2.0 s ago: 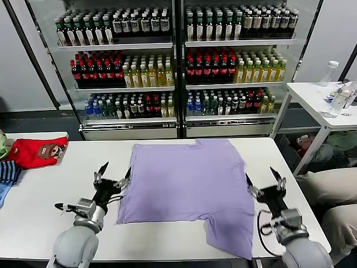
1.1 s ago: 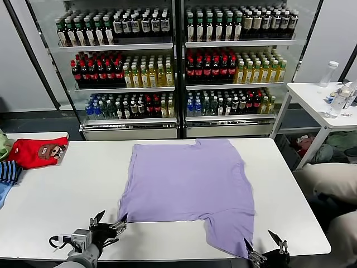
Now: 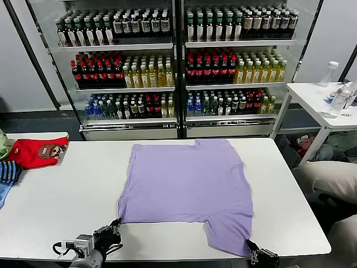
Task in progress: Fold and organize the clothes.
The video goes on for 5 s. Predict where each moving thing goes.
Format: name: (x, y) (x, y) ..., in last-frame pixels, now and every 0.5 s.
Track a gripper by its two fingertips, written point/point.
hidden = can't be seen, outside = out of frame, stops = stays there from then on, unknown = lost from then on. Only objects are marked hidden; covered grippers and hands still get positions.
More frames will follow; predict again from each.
purple T-shirt: (190, 188) (187, 193) (180, 200) (179, 190) (179, 187) (179, 185) (179, 184) (179, 184) (179, 184) (177, 185) (176, 197)
robot's left gripper: (119, 222)/(120, 222) (110, 232)/(112, 233) (96, 227)/(97, 227) (107, 204)/(108, 204) (109, 193)/(111, 193) (111, 189)/(114, 189) (98, 197)/(114, 198) (98, 206)/(120, 205) (104, 209)/(116, 209) (108, 211)/(109, 211) (101, 223)/(103, 223)
robot's right gripper: (247, 240)/(245, 241) (248, 250)/(246, 251) (247, 227)/(245, 227) (241, 205)/(239, 205) (236, 195)/(235, 195) (236, 191)/(231, 192) (249, 202)/(231, 206) (248, 215)/(228, 219) (239, 218)/(232, 219) (240, 219)/(238, 219) (243, 238)/(241, 238)

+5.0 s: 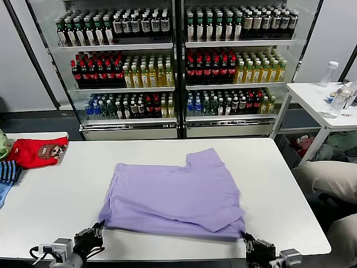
purple T-shirt: (176, 197) (175, 202) (175, 202) (175, 202) (175, 202) (174, 202) (173, 202) (171, 200) (170, 203) (168, 208) (167, 212)
robot's left gripper: (101, 223)/(103, 223) (90, 210)/(104, 211) (94, 182)/(116, 184) (103, 166)/(122, 169) (103, 164)/(121, 167) (104, 166)/(119, 168) (113, 169)/(117, 170) (111, 165)/(112, 165) (108, 173)/(109, 173) (105, 179)/(106, 179) (105, 185)/(106, 185)
robot's right gripper: (243, 238)/(241, 238) (253, 214)/(236, 217) (248, 167)/(226, 169) (230, 145)/(211, 145) (224, 149)/(207, 149) (223, 152)/(207, 152) (214, 151)/(209, 151) (214, 145)/(213, 145) (224, 155)/(222, 155) (225, 172)/(223, 172) (228, 181)/(227, 181)

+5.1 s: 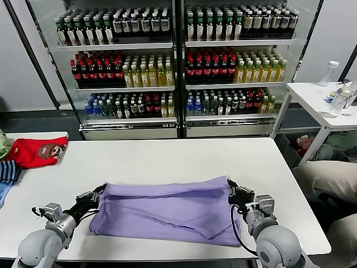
purple T-shirt: (167, 212) (167, 213) (167, 213) (167, 213) (167, 213) (164, 213) (121, 211) (121, 209) (128, 210) (133, 210) (136, 210)
robot's left gripper: (105, 186)/(106, 186) (102, 192)/(103, 192) (91, 188)/(103, 190) (92, 200)/(114, 199) (97, 208)/(112, 206) (104, 206)/(106, 206) (54, 195)/(56, 195) (82, 188)/(84, 188) (137, 188)/(138, 188) (154, 183)/(163, 183) (111, 189)/(132, 187)
robot's right gripper: (229, 183)/(227, 183) (229, 192)/(227, 193) (238, 198)/(223, 200) (241, 203)/(218, 206) (241, 204)/(218, 207) (242, 203)/(219, 206) (244, 196)/(221, 200) (246, 196)/(223, 199) (247, 197)/(223, 200) (245, 197)/(222, 200) (243, 193)/(220, 197)

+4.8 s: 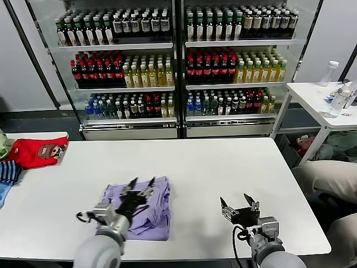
purple T-shirt: (136, 210) (136, 210) (136, 210) (130, 211) (127, 209) (127, 205) (129, 203) (143, 207) (143, 207) (143, 207) (147, 206)
robot's left gripper: (135, 180)/(152, 180) (92, 201)/(114, 199) (93, 210)/(110, 207) (106, 210)/(110, 209) (57, 195)/(59, 194) (57, 181)/(59, 181) (150, 184)/(156, 185) (124, 164)/(144, 168) (84, 169)/(111, 173) (80, 171)/(107, 176) (79, 175)/(106, 179)
robot's right gripper: (243, 195)/(220, 199) (244, 194)/(220, 197) (243, 192)/(220, 195) (243, 191)/(220, 194) (242, 188)/(219, 192) (242, 189)/(219, 192) (244, 188)/(220, 191) (236, 183)/(213, 187) (198, 197)/(177, 201) (184, 205)/(169, 207) (174, 204)/(172, 205)

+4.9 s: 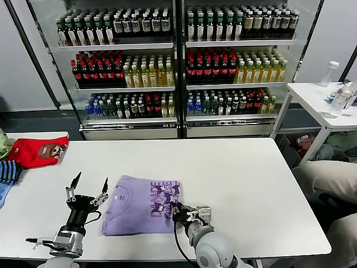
purple T-shirt: (142, 207) (168, 202) (173, 202) (176, 202) stops
robot's left gripper: (80, 174)/(106, 179) (82, 174)/(109, 178) (87, 171)/(113, 176) (89, 165)/(113, 169) (89, 160)/(113, 165) (87, 160)/(110, 165) (85, 162)/(109, 166) (85, 161)/(108, 165) (86, 160)/(110, 164) (86, 158)/(110, 162) (86, 158)/(109, 161)
robot's right gripper: (175, 204)/(170, 205) (197, 192)/(195, 192) (220, 183)/(211, 185) (248, 160)/(226, 165) (255, 153)/(233, 157) (255, 150)/(232, 155) (254, 149)/(232, 154) (256, 148)/(234, 154) (258, 145)/(235, 150) (257, 142)/(234, 147) (256, 139)/(234, 145)

